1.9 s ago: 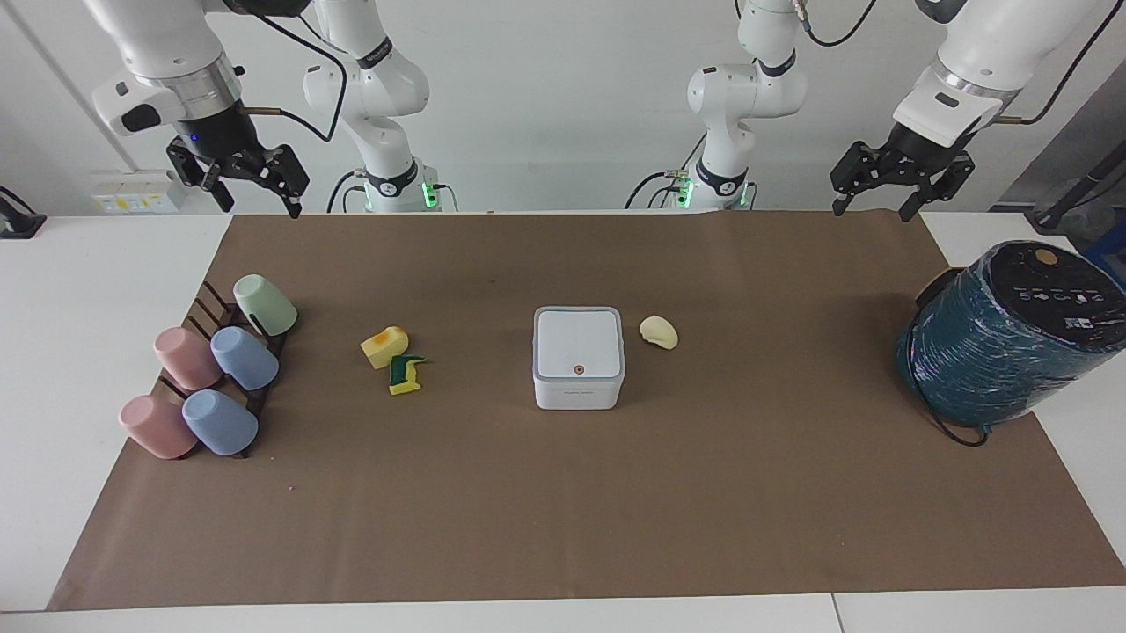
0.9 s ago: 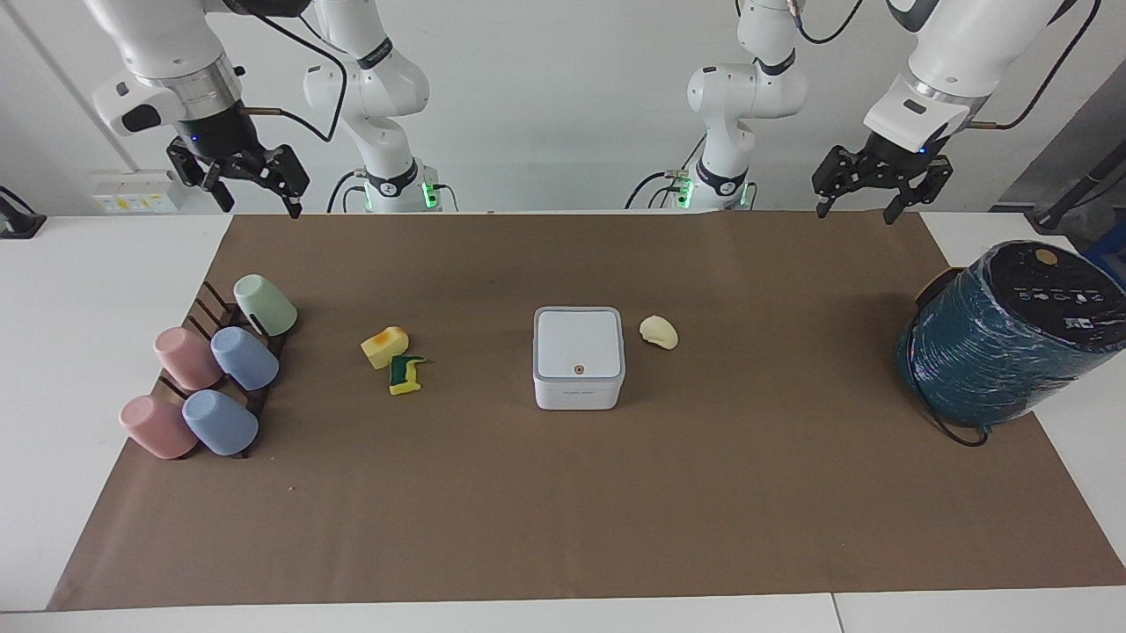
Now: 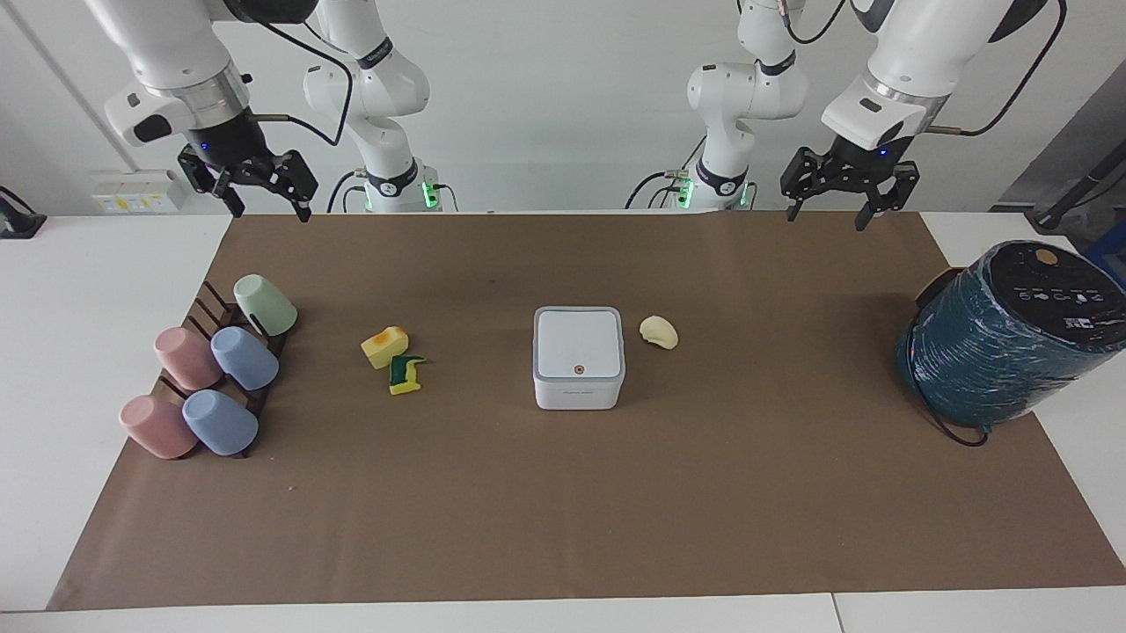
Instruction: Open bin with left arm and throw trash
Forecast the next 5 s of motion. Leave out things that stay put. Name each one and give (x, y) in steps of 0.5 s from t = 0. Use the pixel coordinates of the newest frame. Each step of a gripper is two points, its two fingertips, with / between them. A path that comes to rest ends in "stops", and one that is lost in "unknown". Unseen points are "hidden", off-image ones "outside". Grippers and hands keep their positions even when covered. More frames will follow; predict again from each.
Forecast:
yellow sponge piece: (384, 346) (384, 346) (384, 346) (384, 346) (384, 346) (385, 348) (376, 345) (367, 315) (393, 308) (492, 325) (562, 339)
robot's left gripper: (757, 225)/(820, 232) (697, 257)/(757, 263) (614, 320)/(641, 324) (601, 350)/(602, 350) (578, 368)/(579, 368) (576, 366)/(576, 366) (575, 365)/(576, 365) (575, 359)/(576, 359) (593, 320)/(593, 321) (623, 274)/(627, 275) (636, 288)/(655, 289)
robot's right gripper: (262, 262)/(320, 266) (319, 328)/(375, 325) (347, 347)/(396, 349) (349, 344)/(395, 348) (357, 345)/(398, 350) (377, 350)/(383, 351) (371, 345)/(375, 345) (359, 311)/(364, 311) (389, 308)/(394, 308) (471, 326)/(475, 327) (555, 344)/(560, 345)

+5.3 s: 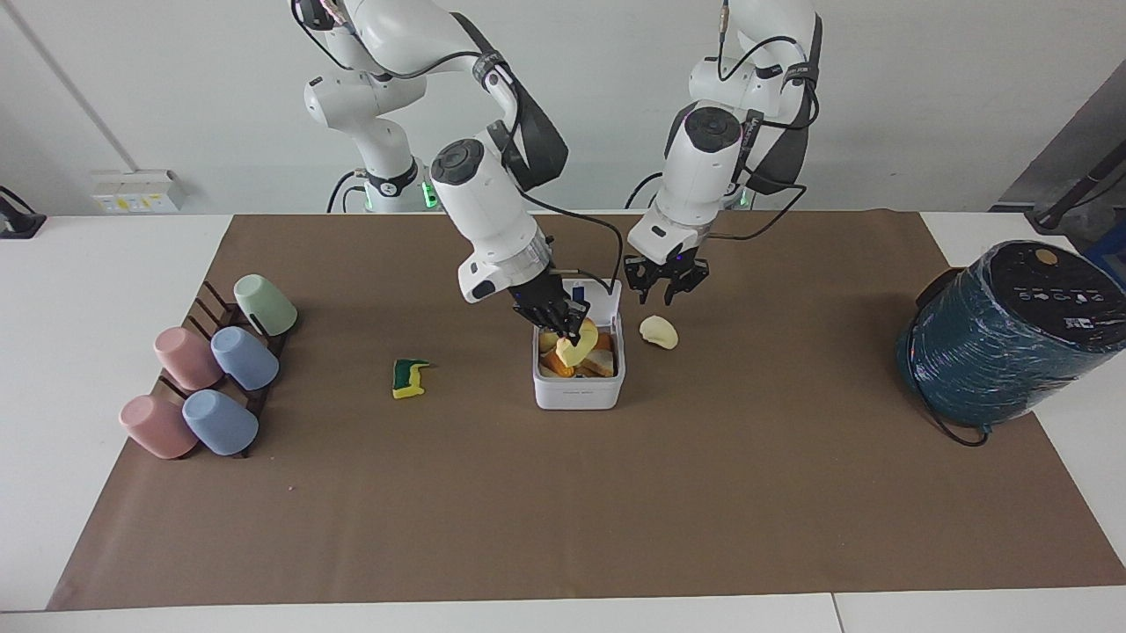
green and yellow sponge scrap: (408, 378) (408, 378) (408, 378) (408, 378) (408, 378) (407, 378) (403, 372) (399, 350) (454, 332) (524, 341) (570, 352)
cream-coloured scrap: (658, 331) (658, 331) (658, 331) (658, 332) (660, 341) (653, 355) (611, 344) (601, 347) stops
robot's left gripper: (641, 301)/(665, 302) (655, 326)/(684, 327) (657, 336)/(685, 336) (660, 337)/(670, 337) (663, 346)/(668, 346) (667, 364)/(671, 364) (616, 350)/(620, 350) (586, 338)/(614, 343) (619, 336)/(673, 342) (734, 309)/(790, 315) (821, 268)/(884, 275)
robot's right gripper: (569, 343)/(573, 344) (550, 337)/(588, 344) (461, 366)/(511, 374) (368, 379)/(418, 381) (375, 376)/(422, 376) (387, 374)/(422, 374) (404, 374)/(406, 374) (393, 344)/(395, 344) (447, 327)/(449, 327) (552, 341)/(554, 341) (577, 346)/(579, 347)

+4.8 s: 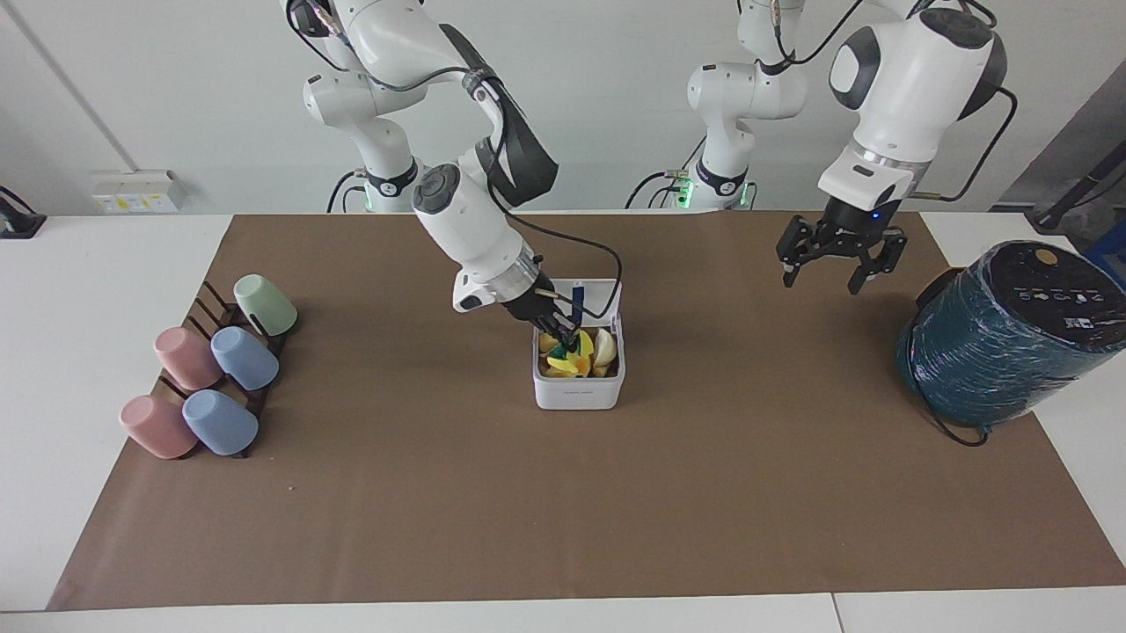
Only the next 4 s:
robot's left gripper: (792, 284)/(853, 290) (862, 242)/(928, 247) (856, 231)/(920, 236) (847, 229)/(910, 235) stops
robot's right gripper: (572, 348)/(573, 349) (568, 340)/(588, 349) (546, 331)/(584, 344) (445, 358)/(496, 367) (298, 324)/(355, 330) (226, 258)/(286, 266) (214, 227)/(276, 233) stops

